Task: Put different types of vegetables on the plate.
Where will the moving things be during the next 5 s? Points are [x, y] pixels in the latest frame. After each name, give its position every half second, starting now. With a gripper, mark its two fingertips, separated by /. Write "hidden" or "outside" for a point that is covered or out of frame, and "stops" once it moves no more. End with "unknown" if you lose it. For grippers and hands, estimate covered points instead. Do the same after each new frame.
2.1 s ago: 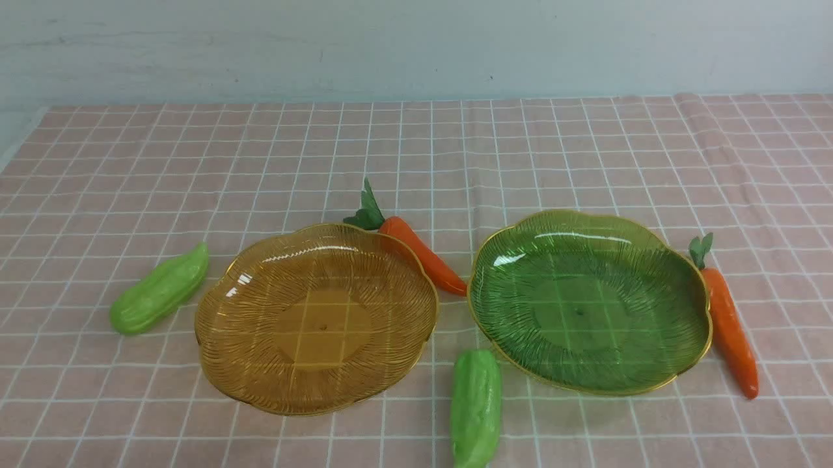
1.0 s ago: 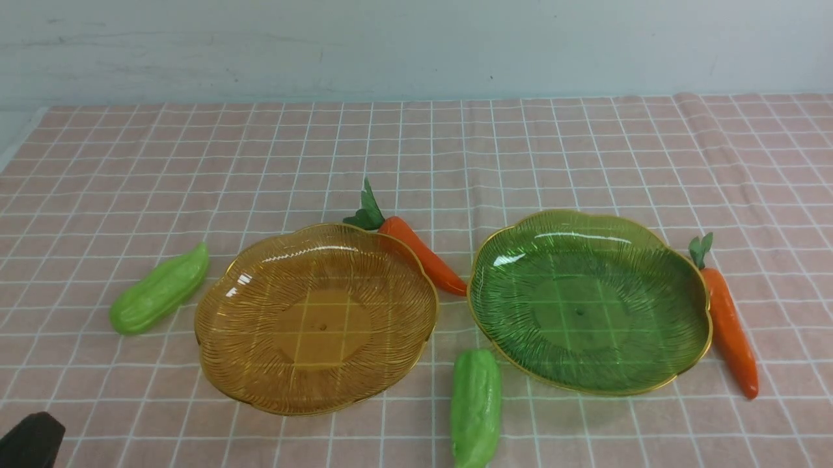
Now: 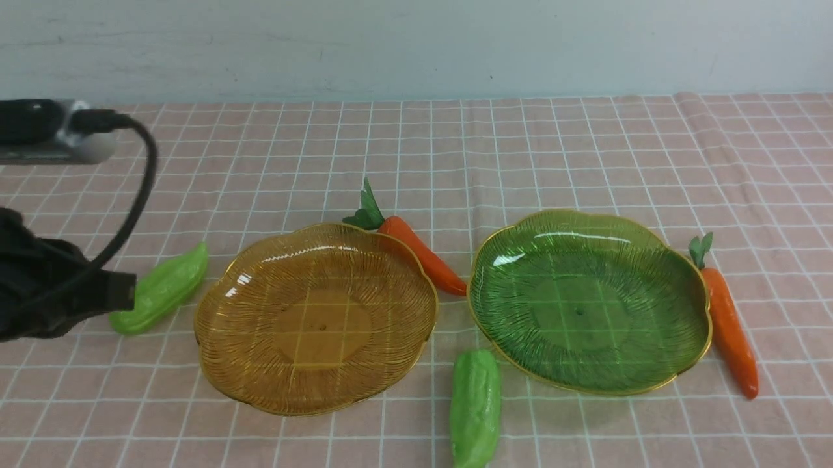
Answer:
green gourd: [159, 290] [159, 290] [159, 290] [150, 290] [191, 255] [273, 283] [309, 327] [313, 339] stops
green gourd: [475, 408] [475, 408] [475, 408] [475, 408] [475, 408] [475, 408] [475, 408] [476, 399] [484, 356] [491, 312] [349, 196]
translucent green plate: [590, 302] [590, 302] [590, 302] [590, 302] [590, 302] [590, 302] [590, 302] [591, 300] [598, 293] [605, 286] [607, 285]
robot's left gripper: [157, 262]/[157, 262] [159, 253]/[172, 253] [127, 291]/[187, 302] [143, 259]/[175, 257] [275, 277]/[308, 281] [294, 279]/[351, 285] [474, 374]/[481, 377] [462, 423]/[523, 454] [476, 313]/[511, 326] [251, 242]/[283, 244] [242, 309]/[283, 312]
robot's right gripper: outside outside outside outside outside outside outside outside outside outside [741, 354]/[798, 366]

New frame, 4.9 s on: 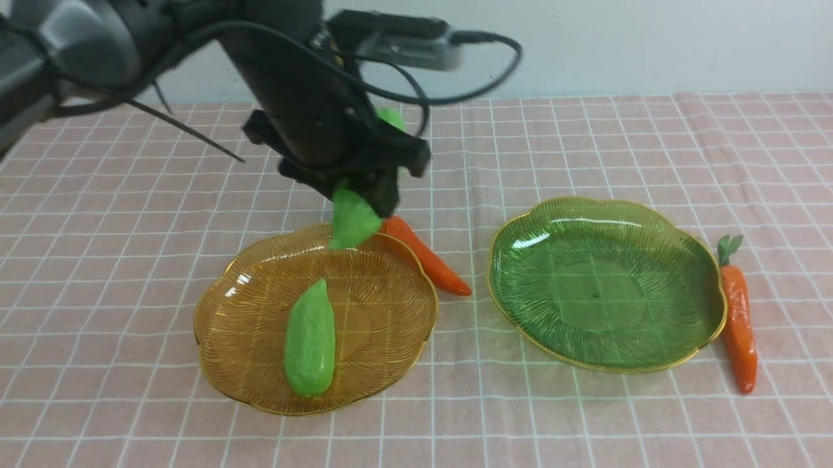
green gourd: [366, 181] [281, 257] [256, 294] [269, 304] [268, 307] stops
orange carrot: [409, 244] [409, 244] [409, 244] [409, 244] [409, 245] [410, 246] [419, 232] [440, 195] [496, 201] [560, 278] [573, 294]
orange carrot: [737, 317] [737, 317] [768, 288] [820, 241] [738, 257] [657, 274] [608, 285] stops
robot's left gripper: [245, 307]/[280, 310] [255, 267]/[289, 269] [382, 181]/[390, 181] [387, 222]/[432, 218] [392, 239]/[436, 234] [417, 236]/[436, 232] [446, 160]/[465, 156] [554, 206]/[576, 208] [556, 226]/[604, 230] [523, 41]/[523, 41] [339, 6]/[339, 6]
robot's right gripper: [756, 344]/[809, 354] [749, 357]/[771, 362] [680, 239]/[701, 244] [613, 289]/[652, 296] [611, 294]/[656, 300] [611, 298]/[656, 305] [637, 275]/[685, 276] [719, 215]/[779, 212] outside outside outside

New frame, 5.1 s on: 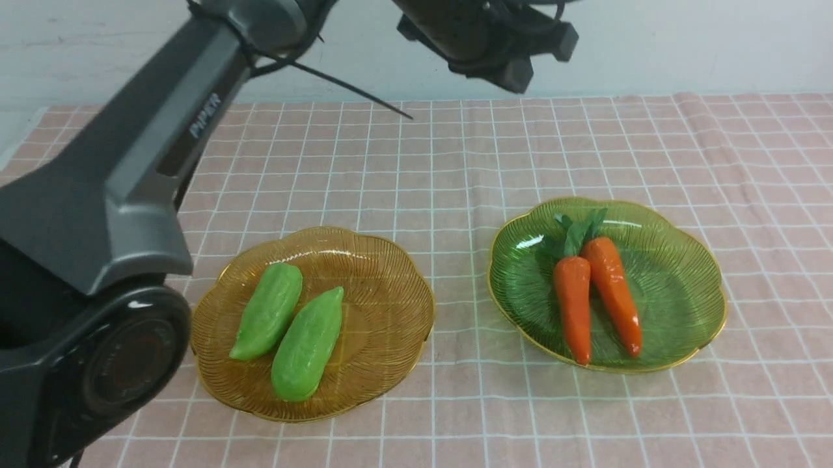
robot's left gripper: [280, 53]/[280, 53] [104, 285]/[104, 285] [2, 311]/[2, 311] outside outside stops

